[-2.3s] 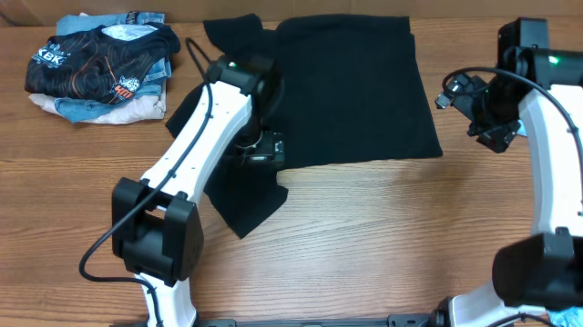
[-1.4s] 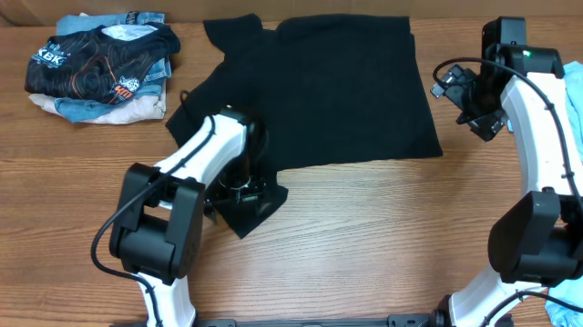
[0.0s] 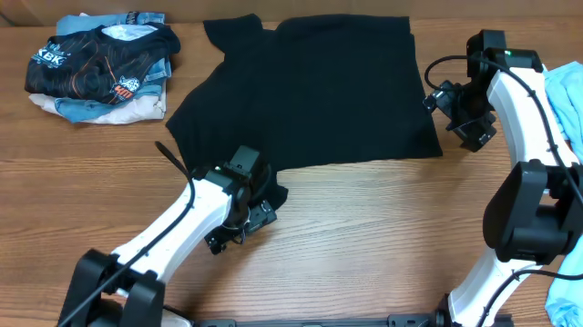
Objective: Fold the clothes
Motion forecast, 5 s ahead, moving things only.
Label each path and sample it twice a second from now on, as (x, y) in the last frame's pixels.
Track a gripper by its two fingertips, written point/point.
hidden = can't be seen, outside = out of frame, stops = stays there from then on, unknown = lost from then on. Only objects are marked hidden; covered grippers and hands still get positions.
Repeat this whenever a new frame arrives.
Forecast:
black t-shirt: (302, 106) (302, 106) (302, 106) (302, 106) (302, 107) (302, 107) (302, 108) (302, 108) (301, 111) (307, 129) (317, 148)
robot's left gripper: (224, 245)/(260, 222) (225, 241)/(260, 218) (219, 236)/(249, 213) (221, 237)/(249, 217) (235, 228)/(244, 222) (235, 229)/(244, 223) (235, 229)/(244, 223) (236, 229)/(243, 225) (236, 235)/(237, 235) (224, 255)/(224, 255) (221, 270)/(221, 270)
robot's right gripper: (430, 116)/(462, 146) (429, 118)/(462, 147) (429, 119)/(462, 148) (429, 119)/(462, 148) (433, 123)/(455, 143) (425, 136)/(444, 158) (423, 139)/(441, 161) (423, 146)/(438, 164) (431, 160)/(431, 160) (449, 183)/(449, 183) (471, 182)/(471, 182)

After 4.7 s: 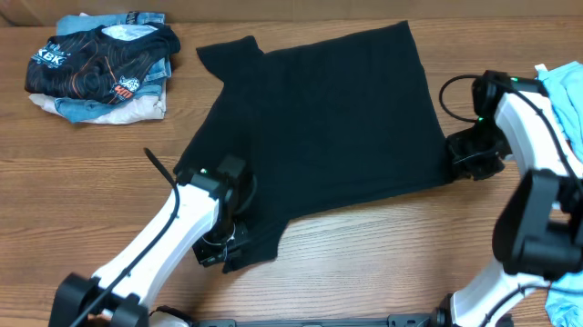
black t-shirt: (310, 136) (320, 151) (322, 146) (322, 139) stops
robot's left gripper: (226, 260)/(226, 260) (220, 269)/(221, 269) (230, 239)/(232, 239) (226, 208)/(228, 207) (220, 170)/(223, 167) (222, 158)/(228, 155) (220, 181)/(245, 169) (234, 208)/(269, 183) (266, 225)/(298, 201) (267, 229)/(289, 195) (265, 220)/(279, 190)
robot's right gripper: (459, 178)/(459, 178) (472, 183)/(472, 183) (473, 167)/(473, 168) (473, 152)/(474, 153) (468, 150)/(469, 152) (460, 135)/(461, 136) (451, 132)/(454, 139) (439, 125)/(461, 159) (434, 127)/(457, 160) (431, 129)/(455, 163) (431, 131)/(456, 163)

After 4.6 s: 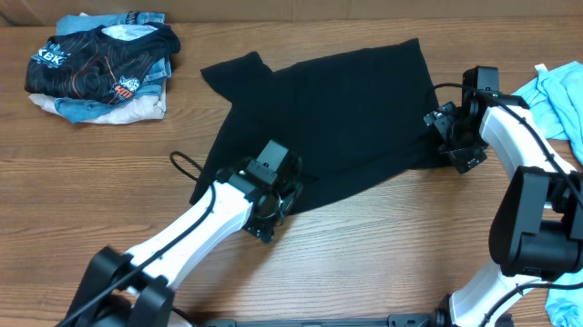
robot's left gripper: (270, 228)/(291, 194) (264, 218)/(276, 192) (266, 213)/(274, 197) (273, 203)/(276, 199) (278, 170)/(280, 168) (244, 130)/(246, 127) (243, 117)/(245, 113) (238, 133)/(251, 121) (215, 152)/(255, 133) (231, 179)/(244, 173) (233, 187)/(240, 184)
robot's right gripper: (431, 130)/(455, 163) (431, 131)/(456, 163) (431, 131)/(456, 163) (430, 132)/(456, 164) (434, 133)/(453, 156) (439, 136)/(448, 147) (443, 135)/(445, 138) (430, 120)/(446, 142) (431, 131)/(445, 149) (435, 143)/(436, 144) (433, 150)/(433, 150)

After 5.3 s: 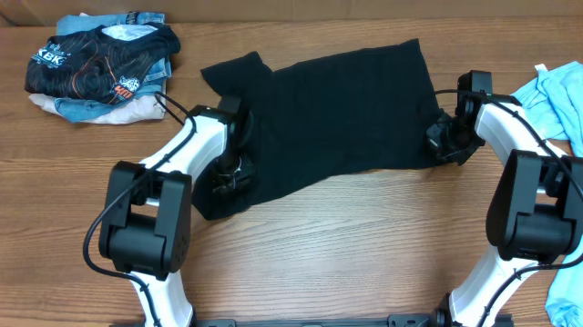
black t-shirt: (315, 128) (312, 130) (307, 137) (300, 139) (300, 139) (300, 139) (300, 139) (301, 139) stops
robot's left gripper: (231, 191)/(238, 187) (215, 191)/(222, 188) (195, 197)/(203, 193) (177, 175)/(194, 169) (181, 155)/(222, 139) (201, 143)/(240, 126) (235, 145)/(271, 130) (239, 148)/(267, 135) (245, 145)/(258, 139) (250, 137)/(250, 137) (246, 126)/(254, 123)
robot's right gripper: (434, 151)/(434, 151) (438, 163)/(439, 163) (447, 187)/(447, 187) (465, 180)/(465, 180) (429, 138)/(456, 160) (424, 122)/(455, 149) (420, 125)/(452, 149) (415, 133)/(446, 157) (415, 136)/(443, 157) stops

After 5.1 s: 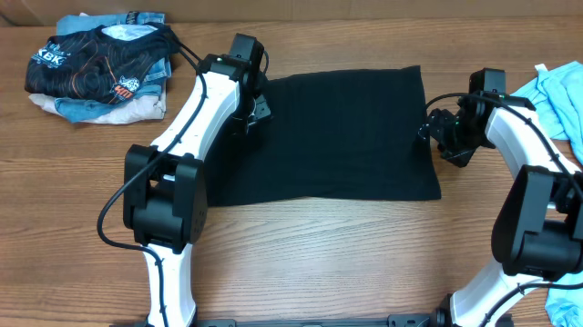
robot's left gripper: (238, 128)/(260, 119) (224, 144)/(263, 131) (223, 162)/(243, 157) (225, 175)/(230, 174) (206, 171)/(220, 166) (191, 148)/(210, 143) (211, 167)/(219, 165) (222, 185)/(227, 184) (203, 191)/(208, 190) (186, 192)/(189, 191) (163, 155)/(202, 143)
robot's right gripper: (416, 137)/(441, 155) (411, 141)/(423, 149) (415, 155)/(416, 155) (413, 164)/(414, 164) (415, 164)/(415, 164) (436, 164)/(436, 164) (431, 170)/(431, 170) (416, 185)/(416, 185) (420, 186)/(420, 186) (441, 194)/(441, 194) (443, 136)/(469, 157)

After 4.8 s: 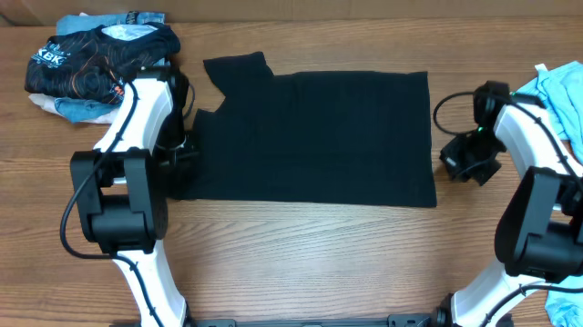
robot's left gripper: (175, 175)/(180, 174) (174, 111)/(215, 94) (174, 47)/(214, 29) (194, 72)/(228, 56) (188, 69)/(218, 51) (192, 73)/(220, 56) (193, 65)/(221, 49) (194, 67)/(221, 51) (198, 68)/(221, 54) (211, 60)/(224, 53) (218, 56)/(218, 55)
robot's right gripper: (452, 177)/(454, 178) (434, 101)/(467, 127) (424, 94)/(457, 118) (417, 104)/(451, 125) (414, 111)/(449, 131) (414, 111)/(449, 131) (415, 109)/(449, 129) (415, 109)/(449, 129) (415, 107)/(449, 126) (415, 105)/(449, 125) (419, 82)/(452, 100)

